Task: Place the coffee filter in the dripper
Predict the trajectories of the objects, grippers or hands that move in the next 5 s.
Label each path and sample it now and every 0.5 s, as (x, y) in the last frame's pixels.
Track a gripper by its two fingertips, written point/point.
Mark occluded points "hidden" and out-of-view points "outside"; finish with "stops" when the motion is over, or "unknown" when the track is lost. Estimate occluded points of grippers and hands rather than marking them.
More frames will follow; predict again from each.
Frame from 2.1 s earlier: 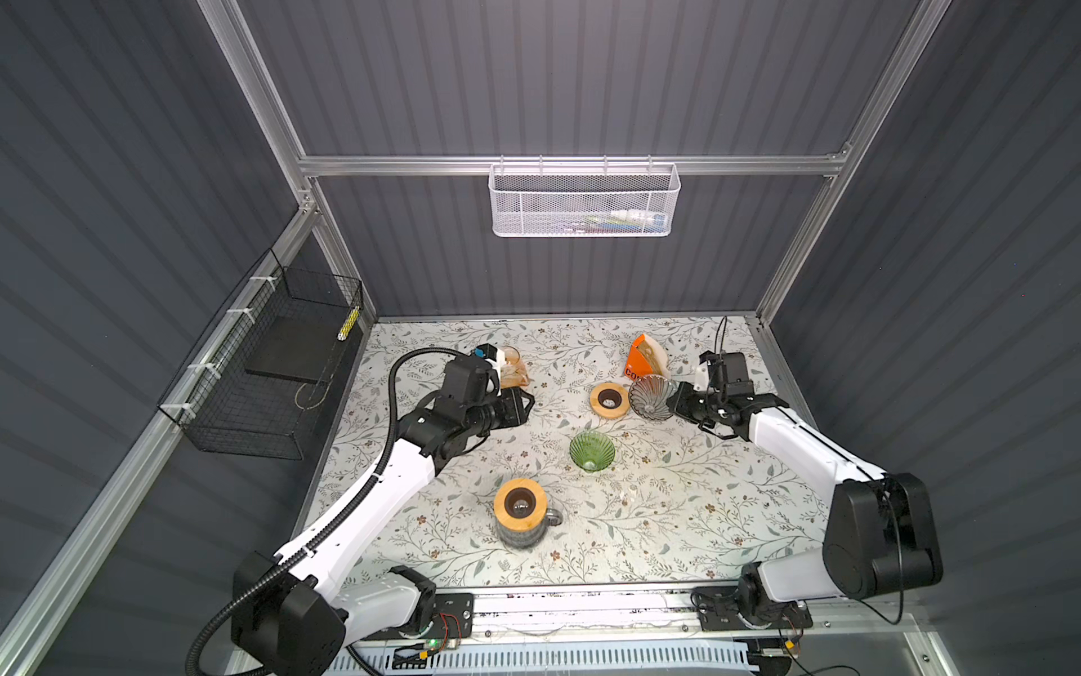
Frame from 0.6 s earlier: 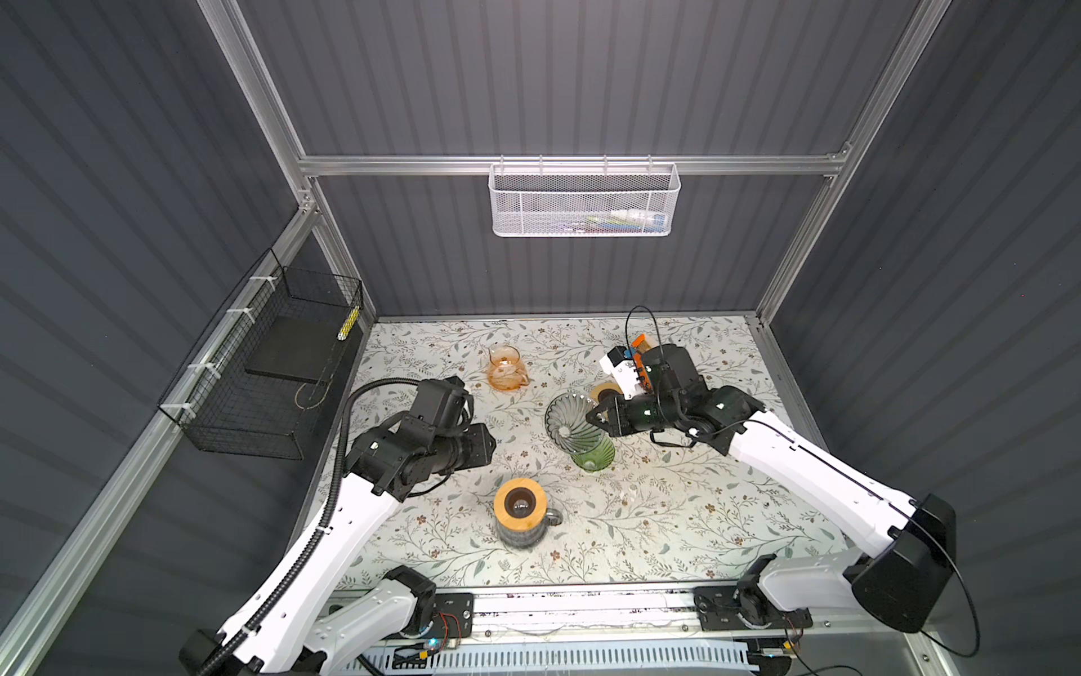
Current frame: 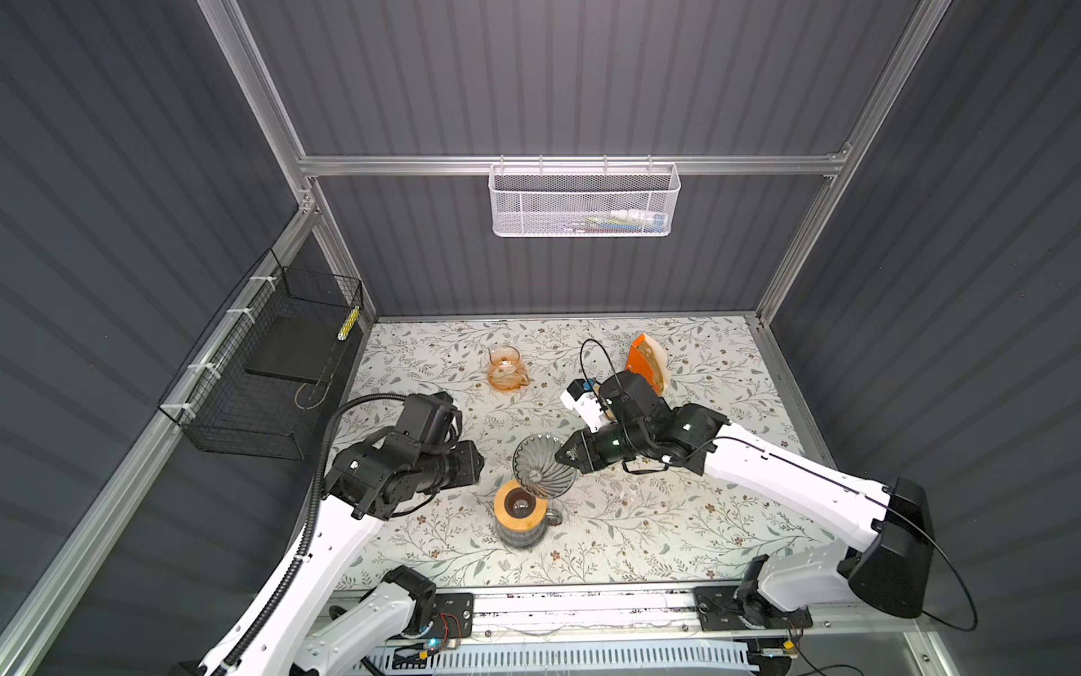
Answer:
grey ribbed glass dripper: (544, 465) (532, 477) (520, 490) (520, 485) (519, 482) (519, 483) (519, 485) (519, 493) stops
robot's left gripper: (467, 462)/(484, 459) (465, 464)/(482, 461) (474, 469)/(490, 467) (484, 473)/(497, 473) (486, 479)/(495, 478) (486, 479)/(494, 479) (486, 479)/(494, 479) (486, 480)/(492, 480) (491, 484)/(493, 484) stops
robot's right gripper: (557, 459)/(558, 458) (543, 476)/(544, 475) (539, 482)/(540, 482) (535, 477)/(536, 477) (534, 475)/(535, 474) (534, 476)/(535, 475) (534, 477)/(535, 476) (535, 484)/(536, 484) stops

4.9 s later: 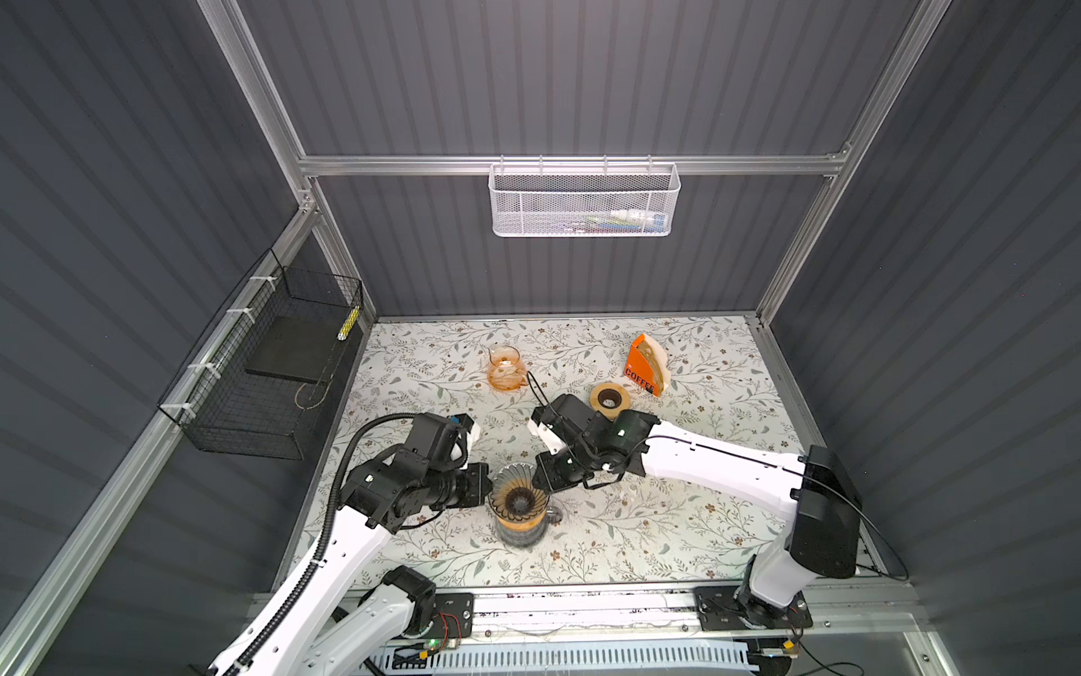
robot's left gripper: (493, 485)/(494, 485) (494, 486)/(495, 486) (494, 486)/(495, 486) (494, 486)/(494, 486) (489, 483)/(490, 483) (489, 483)/(490, 483) (489, 481)/(490, 481) (486, 479)/(490, 478) (485, 475)/(489, 475) (484, 464)/(488, 463) (511, 412)/(515, 411)
robot's right gripper: (534, 486)/(536, 485) (534, 486)/(536, 486) (534, 486)/(535, 485) (533, 485)/(535, 484) (529, 482)/(531, 481) (529, 482)/(531, 481) (528, 480)/(533, 478) (524, 476)/(532, 473) (525, 475)/(536, 471) (534, 452)/(546, 448) (635, 409)/(640, 409)

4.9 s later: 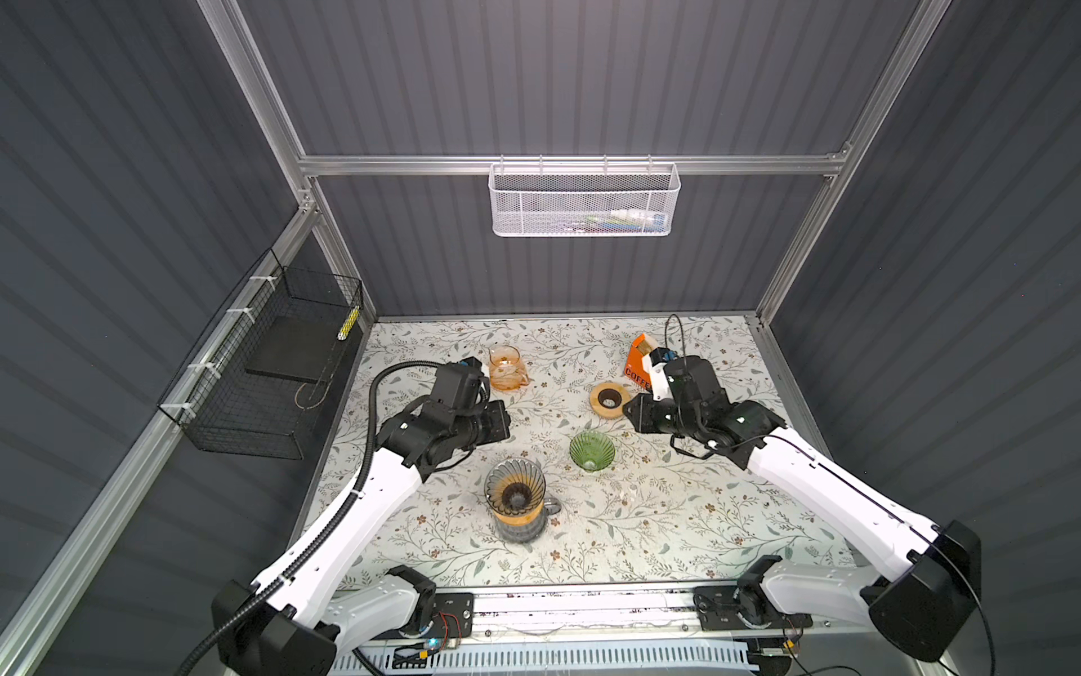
robot's left gripper: (506, 418)/(510, 417) (521, 401)/(524, 400) stops
robot's right gripper: (623, 410)/(629, 410) (676, 400)/(680, 400) (669, 387)/(674, 388) (662, 383)/(667, 384) stops

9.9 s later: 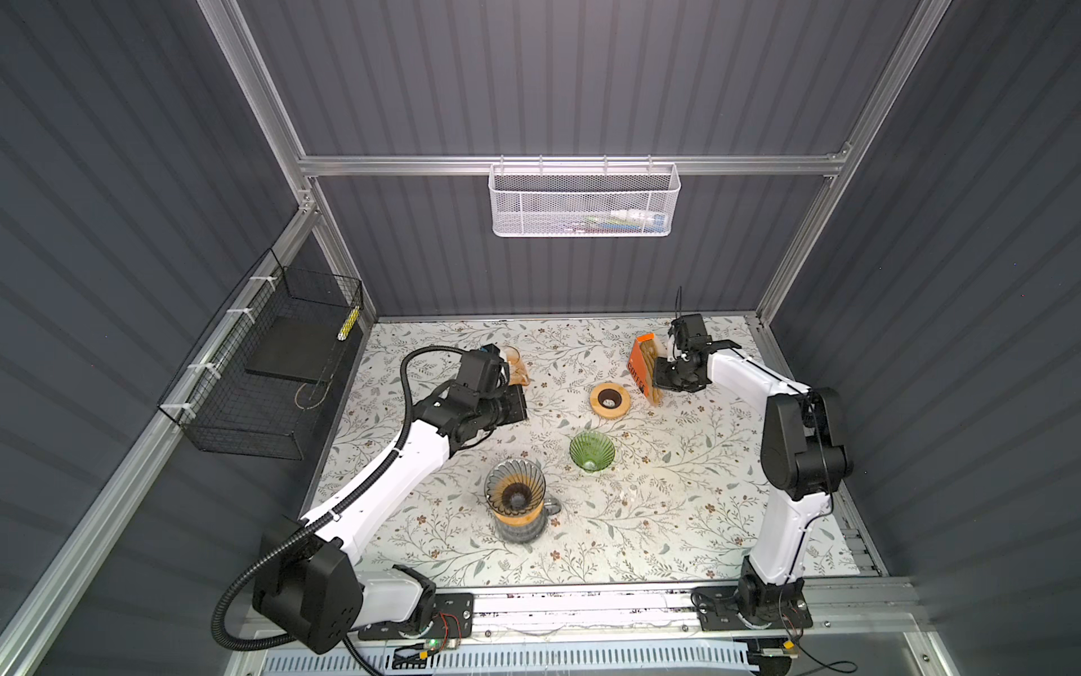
robot's right gripper: (658, 383)/(658, 383) (661, 381)/(661, 381) (656, 384)/(661, 385) (655, 381)/(658, 382) (657, 382)/(657, 382) (661, 382)/(661, 382) (664, 384)/(664, 384) (664, 385)/(664, 385) (660, 383)/(666, 384) (653, 357)/(659, 358) (641, 361)/(647, 361)

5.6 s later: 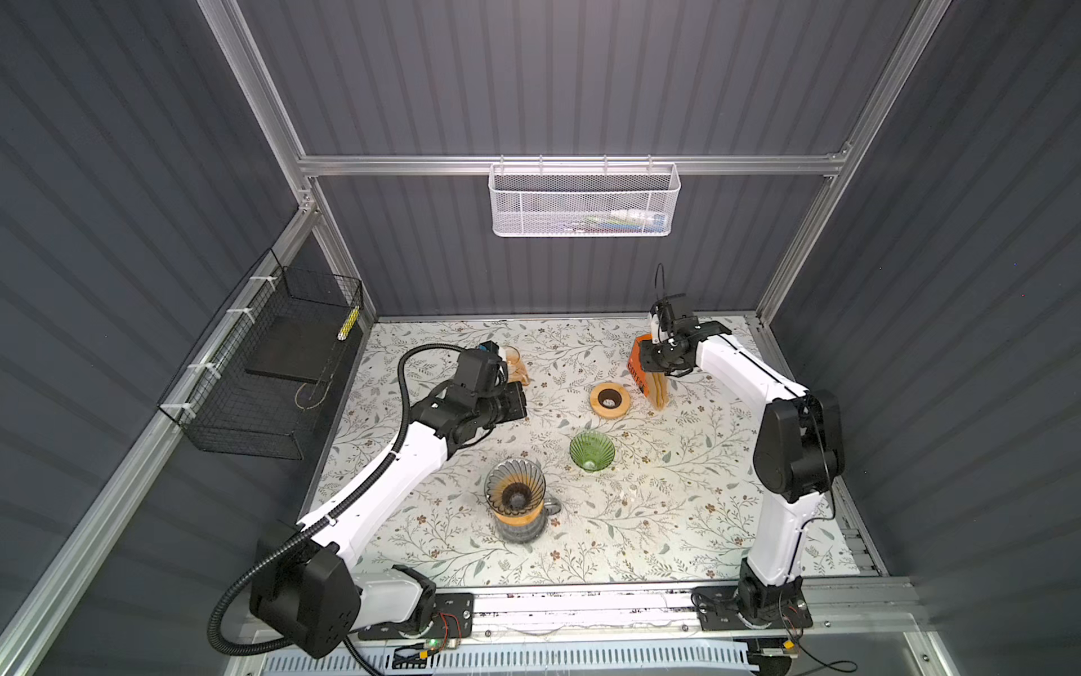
brown paper coffee filter: (655, 382) (655, 382) (655, 383) (653, 384) (652, 385) (652, 385) (651, 386) (647, 386) (618, 405) (577, 435) (542, 458)
robot's left gripper: (522, 397)/(524, 397) (522, 397)/(524, 397) (521, 397)/(524, 396) (521, 396)/(523, 396) (521, 396)/(523, 396) (520, 396)/(523, 395) (519, 395)/(521, 394) (517, 397)/(519, 397) (502, 414)/(505, 414) (479, 445)/(481, 444) (460, 458)/(463, 457)
robot's right gripper: (643, 363)/(649, 363) (642, 365)/(648, 365) (644, 370)/(644, 370) (645, 365)/(645, 365) (646, 366)/(646, 366) (649, 364)/(649, 364) (643, 367)/(643, 367) (641, 363)/(641, 363) (617, 380)/(617, 380) (580, 427)/(580, 427) (536, 458)/(536, 458)

